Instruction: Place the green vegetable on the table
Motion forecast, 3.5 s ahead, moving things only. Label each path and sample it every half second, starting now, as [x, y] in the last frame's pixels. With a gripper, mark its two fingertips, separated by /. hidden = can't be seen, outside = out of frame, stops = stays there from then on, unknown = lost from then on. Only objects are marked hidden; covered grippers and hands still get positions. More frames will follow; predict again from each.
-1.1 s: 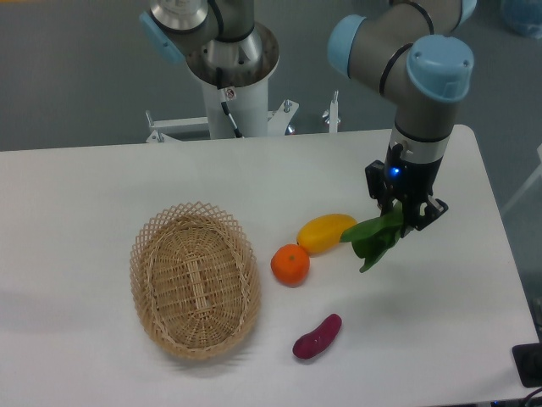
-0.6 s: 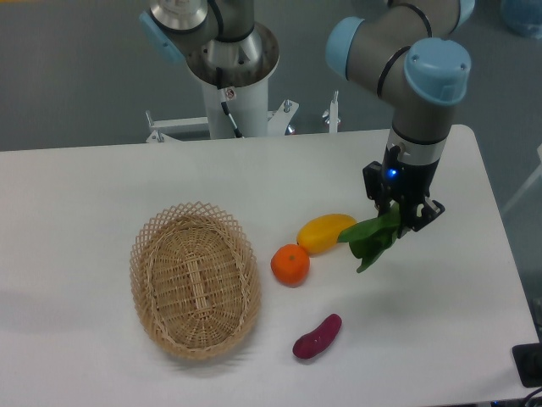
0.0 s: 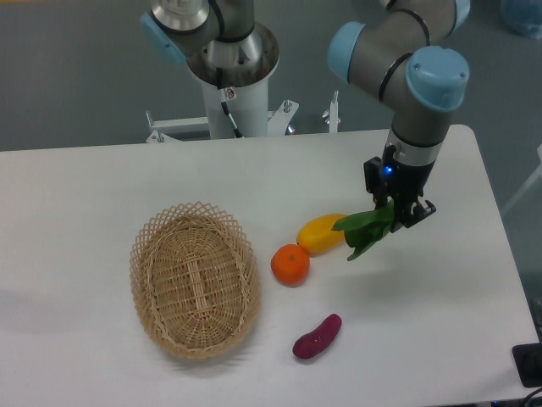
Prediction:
green leafy vegetable: [373, 227] [392, 221] [418, 220] [408, 237] [399, 254] [394, 264] stops
gripper: [396, 229]/[379, 213] [418, 218]/[404, 202] [440, 227]/[429, 211] [427, 234]/[414, 219] [418, 259]/[404, 244] [440, 261]/[409, 231] [454, 253]/[414, 220] [460, 219]/[417, 184]

